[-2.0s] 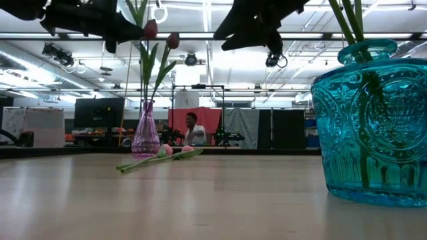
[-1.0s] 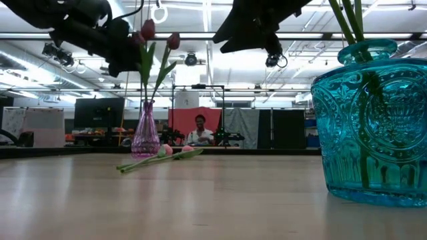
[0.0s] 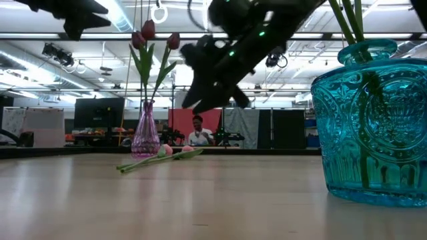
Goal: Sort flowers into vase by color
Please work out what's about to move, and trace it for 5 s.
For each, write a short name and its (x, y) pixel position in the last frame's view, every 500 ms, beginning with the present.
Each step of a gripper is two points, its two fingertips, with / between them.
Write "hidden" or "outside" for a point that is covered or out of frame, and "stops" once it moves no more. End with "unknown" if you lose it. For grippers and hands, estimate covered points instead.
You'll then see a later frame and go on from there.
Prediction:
pink tulip: (164, 158) (164, 158) (165, 158) (167, 159) (204, 153) (248, 142) (254, 128) (257, 111) (250, 91) (234, 155) (234, 155)
pink tulip: (148, 159) (148, 159) (148, 159) (146, 159) (190, 157) (210, 159) stops
robot's left gripper: (110, 25)/(108, 14) (111, 24)/(110, 12) (111, 24)/(109, 13) (110, 26)/(108, 15) (111, 26)/(108, 15) (107, 33)/(105, 23) (108, 33)/(106, 24) (114, 30)/(113, 21) (122, 42)/(122, 32) (136, 48)/(136, 38) (136, 54)/(138, 46)
robot's right gripper: (182, 104)/(192, 110) (174, 140)/(186, 143) (179, 150)/(191, 152) (185, 156)/(197, 157) (196, 160)/(198, 160) (207, 137)/(207, 137) (217, 114)/(217, 114) (223, 88)/(223, 88) (229, 48)/(229, 48) (217, 60)/(217, 61) (239, 128)/(240, 130)

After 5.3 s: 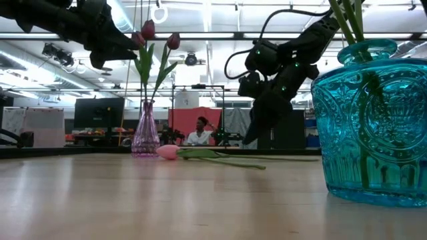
pink tulip: (234, 155) (234, 155) (230, 153) (212, 114) (187, 52) (192, 41) (197, 30) (192, 24) (184, 20) (167, 16) (113, 13)
pink tulip: (213, 160) (213, 160) (210, 160) (204, 160) (199, 160) stops
robot's left gripper: (136, 56)/(137, 48) (134, 61)/(135, 53) (133, 63)/(134, 56) (140, 63)/(140, 55) (145, 39)/(142, 29) (140, 24)/(135, 12) (153, 43)/(151, 33) (173, 26)/(171, 16) (187, 20)/(187, 11) (185, 18)/(185, 18) outside
robot's right gripper: (244, 143)/(243, 144) (250, 158)/(248, 158) (256, 168)/(256, 168) (216, 119)/(216, 119) (199, 68)/(199, 68) (220, 68)/(220, 68) (210, 50)/(210, 50) (186, 34)/(186, 34) (184, 32)/(184, 33) (187, 32)/(186, 35) (220, 24)/(213, 32)

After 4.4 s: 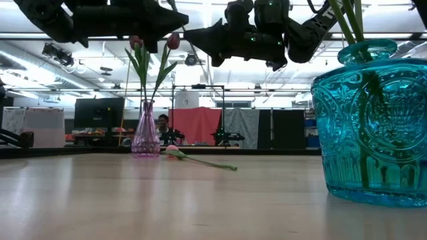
pink tulip: (177, 16) (124, 14) hidden hidden hidden hidden hidden hidden hidden hidden hidden
pink tulip: (199, 160) (199, 160) (199, 160) (199, 160) (199, 160) (199, 160) (199, 160) (199, 160) (199, 160) (204, 160) (219, 154)
robot's left gripper: (188, 19)/(188, 18) outside outside outside outside outside outside (74, 25)/(65, 16) (84, 33)/(78, 28) (86, 33)/(82, 27) (91, 26)/(87, 19)
robot's right gripper: (184, 33)/(184, 35) (216, 18)/(209, 27) (225, 40)/(220, 48) (223, 53)/(221, 61) (222, 55)/(220, 63) (223, 61)/(221, 69) (227, 80)/(226, 87) (219, 111)/(222, 114) (187, 137)/(191, 138) (185, 160)/(190, 159) (201, 163)/(201, 163)

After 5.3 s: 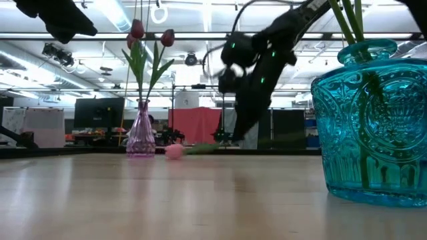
pink tulip: (230, 145) (202, 55) (185, 8) (185, 2) (183, 1) (181, 2) hidden hidden hidden hidden hidden
robot's left gripper: (96, 31)/(93, 26) (115, 11)/(113, 7) outside outside outside outside outside outside outside outside outside
robot's right gripper: (233, 146)/(233, 146) (201, 59)/(201, 59) outside outside outside outside outside/(191, 1) (220, 20)/(214, 30) (222, 57)/(219, 65) (218, 51)/(215, 59) (220, 50)/(217, 57)

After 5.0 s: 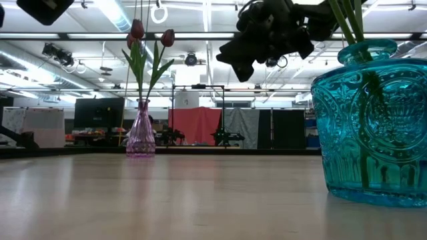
robot's left gripper: outside outside (57, 21)/(32, 2) (77, 35)/(63, 22) (89, 52)/(80, 42) (91, 55)/(88, 51) (103, 59)/(101, 56) (111, 67)/(110, 65) (114, 67)/(112, 65) (115, 72)/(115, 70) (113, 69)/(113, 69)
robot's right gripper: (220, 50)/(217, 57) (220, 43)/(216, 51) (235, 36)/(231, 42) (255, 35)/(251, 42) (266, 43)/(263, 49) (274, 41)/(268, 47) (275, 43)/(271, 48) (286, 32)/(282, 37) (300, 41)/(296, 46) (306, 49)/(302, 55) (314, 50)/(309, 56)

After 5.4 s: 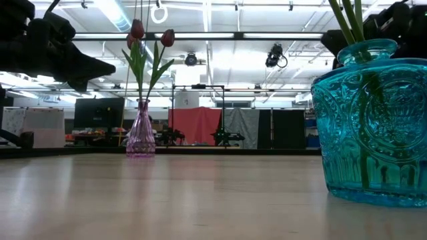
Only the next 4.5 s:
robot's right gripper: (325, 35)/(319, 42) (310, 55)/(308, 59) (306, 65)/(306, 67) (323, 77)/(322, 78) (345, 62)/(344, 63) (356, 52)/(355, 53) (356, 51)/(355, 52) (353, 55)/(351, 56) (358, 42)/(356, 43) (358, 49)/(356, 50)

